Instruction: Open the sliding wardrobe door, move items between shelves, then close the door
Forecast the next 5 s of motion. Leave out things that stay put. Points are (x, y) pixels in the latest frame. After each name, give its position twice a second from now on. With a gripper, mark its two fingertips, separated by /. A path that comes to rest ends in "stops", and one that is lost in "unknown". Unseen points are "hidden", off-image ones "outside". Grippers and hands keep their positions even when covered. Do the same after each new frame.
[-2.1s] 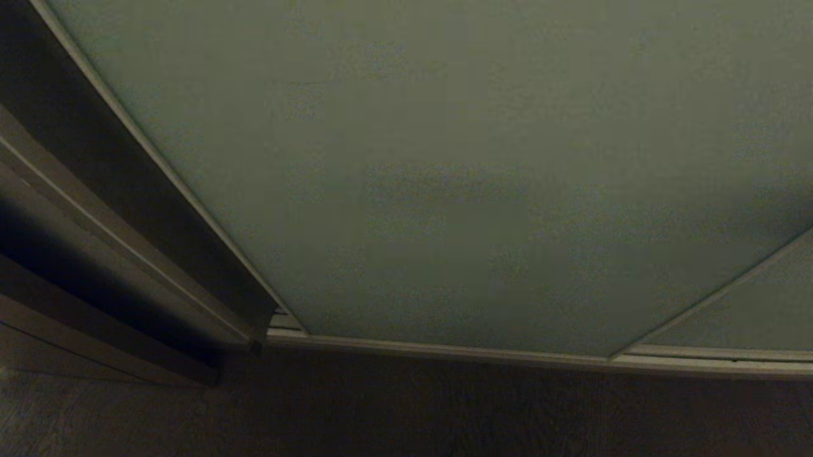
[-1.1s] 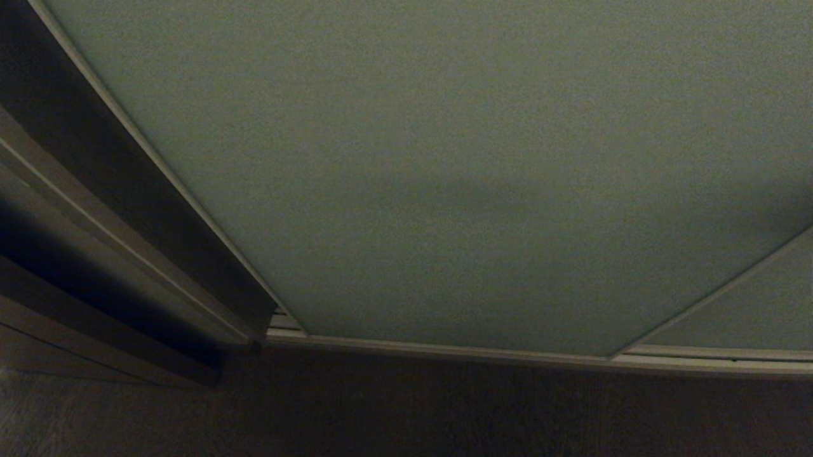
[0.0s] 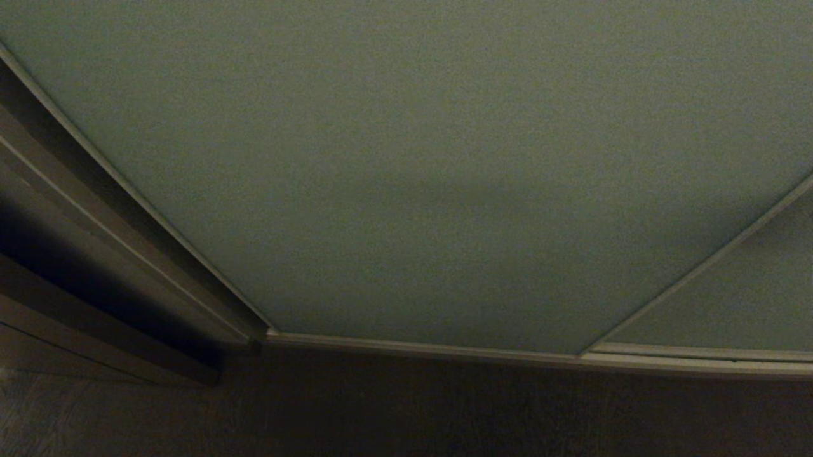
robot's right gripper: outside (801, 265)/(802, 265) outside outside outside outside stops

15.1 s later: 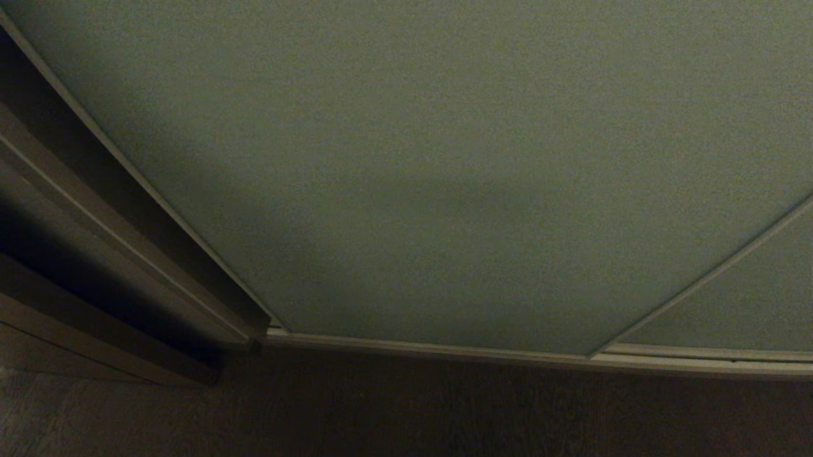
frosted green sliding door: (448, 154) (478, 158) (499, 162) (516, 165) (543, 169) (586, 176) (630, 185) (670, 199) (703, 221) (721, 248) (730, 269)
robot's left gripper: outside outside outside outside outside outside (220, 6)/(221, 6) (154, 214)/(155, 214) (70, 444)/(72, 444) outside outside

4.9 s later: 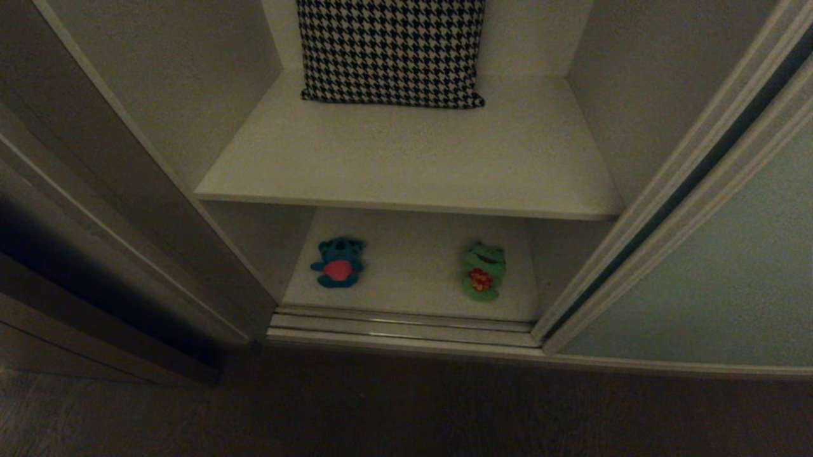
frosted green sliding door: (729, 267) (737, 282) (741, 288) (742, 289) (742, 288) (743, 294) (744, 293) (744, 290) (745, 287) stops
blue koala plush toy: (338, 261) (338, 261) (338, 261) (338, 261) (338, 261) (334, 245) (327, 223) (320, 201) (309, 177) (299, 156) (297, 152)

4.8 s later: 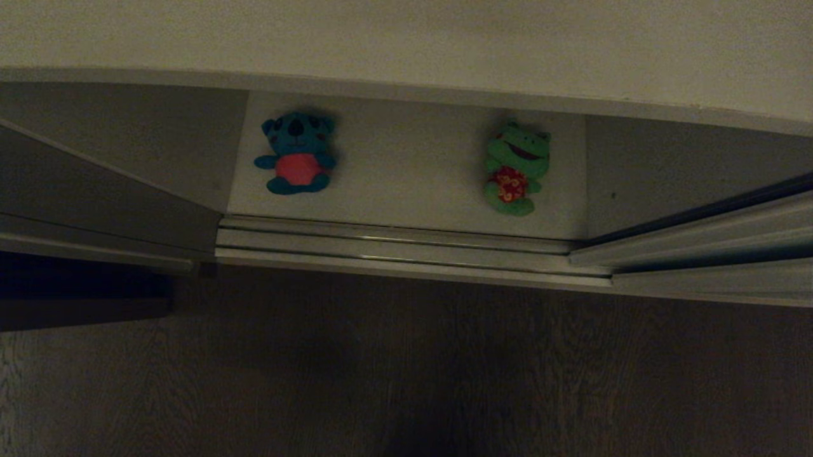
blue koala plush toy: (297, 152) (297, 152) (297, 152) (297, 152) (297, 152) (297, 152) (298, 151) (301, 149) (302, 144) (303, 140) (305, 137)
robot's left gripper: outside outside (130, 382)/(132, 382) (217, 277)/(218, 277) (223, 208)/(248, 208) (232, 203)/(273, 197) (253, 198)/(294, 183) (262, 188)/(300, 168) (278, 186)/(308, 166) (299, 173)/(302, 172) (296, 163)/(299, 161)

